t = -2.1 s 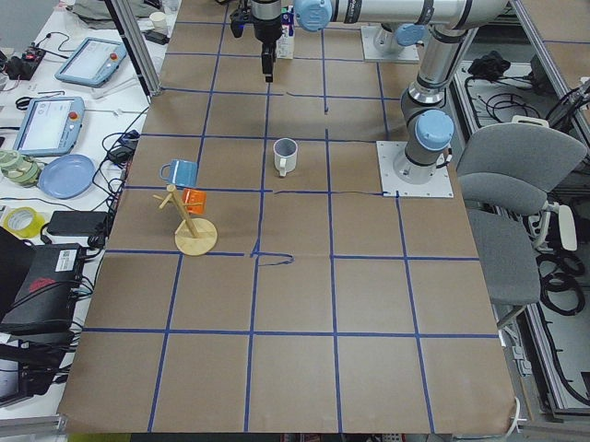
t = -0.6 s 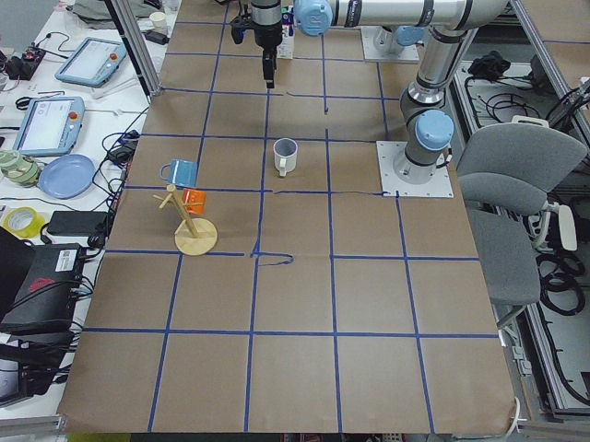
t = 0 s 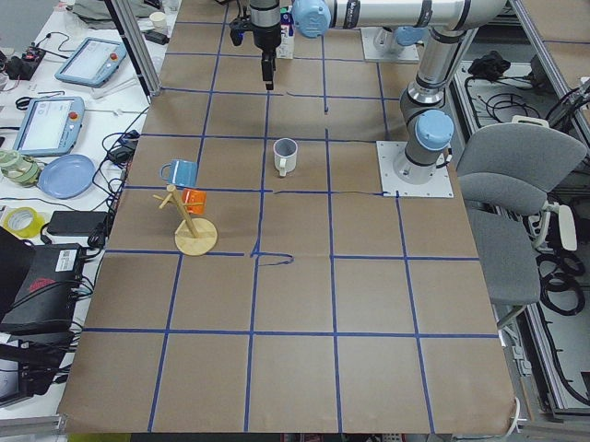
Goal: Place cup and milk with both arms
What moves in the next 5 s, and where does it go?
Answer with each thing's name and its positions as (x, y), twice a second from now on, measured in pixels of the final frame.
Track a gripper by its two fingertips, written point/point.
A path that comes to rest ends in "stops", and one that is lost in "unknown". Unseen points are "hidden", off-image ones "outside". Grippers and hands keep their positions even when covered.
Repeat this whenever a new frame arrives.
white mug: (286, 156) (286, 156) (286, 156) (286, 156) (286, 156) (286, 156) (286, 156) (286, 156) (281, 154) (274, 151) (268, 148)
robot's left gripper: (271, 90)/(273, 72) (270, 91)/(271, 73) (270, 92)/(269, 74) (271, 98)/(267, 80) (275, 114)/(268, 96) (287, 145)/(277, 128) (298, 157)/(288, 139) (295, 163)/(284, 146) (295, 167)/(285, 151) (291, 165)/(287, 160) (282, 159)/(281, 158)
robot's right gripper: outside outside outside outside outside outside outside outside (280, 5)/outside (281, 15)/(284, 3) (281, 15)/(284, 2)

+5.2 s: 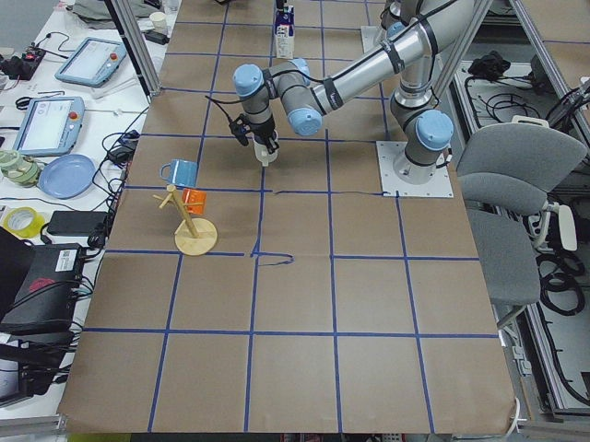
white mug: (265, 147) (254, 123) (247, 103) (250, 96) (252, 88) stops
blue and white milk carton: (285, 33) (285, 33) (285, 33) (285, 33) (285, 33) (285, 33) (285, 33) (284, 30) hidden hidden (265, 42)
robot's left gripper: (273, 153)/(273, 153) (254, 128)/(253, 127) (251, 107)/(251, 106) (253, 96)/(252, 95) (257, 92)/(257, 91) (258, 90)/(252, 82) (244, 92)/(236, 74) (236, 99)/(231, 80) (244, 92)/(241, 71) (248, 99)/(243, 78) (254, 101)/(251, 81)
robot's right gripper: (281, 15)/(284, 2) (281, 15)/(284, 2) (278, 2)/outside outside outside outside (283, 6)/outside (286, 23)/(288, 11) (285, 21)/(286, 14) (273, 16)/(274, 11) (267, 30)/(268, 26)

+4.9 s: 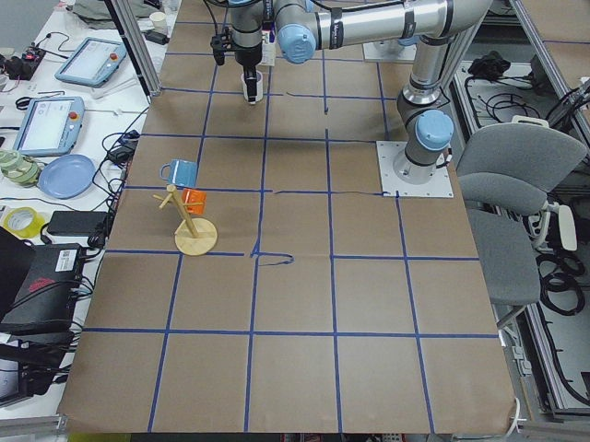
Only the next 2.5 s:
blue and white milk carton: (265, 41) (261, 46) (256, 52) (251, 58) stops
robot's left gripper: (253, 101)/(250, 81) (256, 101)/(255, 82) (260, 101)/(258, 82) (261, 95)/(260, 76) (261, 92)/(260, 73) (264, 89)/(263, 71)
robot's right gripper: (267, 27)/(268, 22) (261, 41)/(262, 37) (255, 46)/(257, 42) (254, 39)/(257, 27) (267, 6)/outside outside

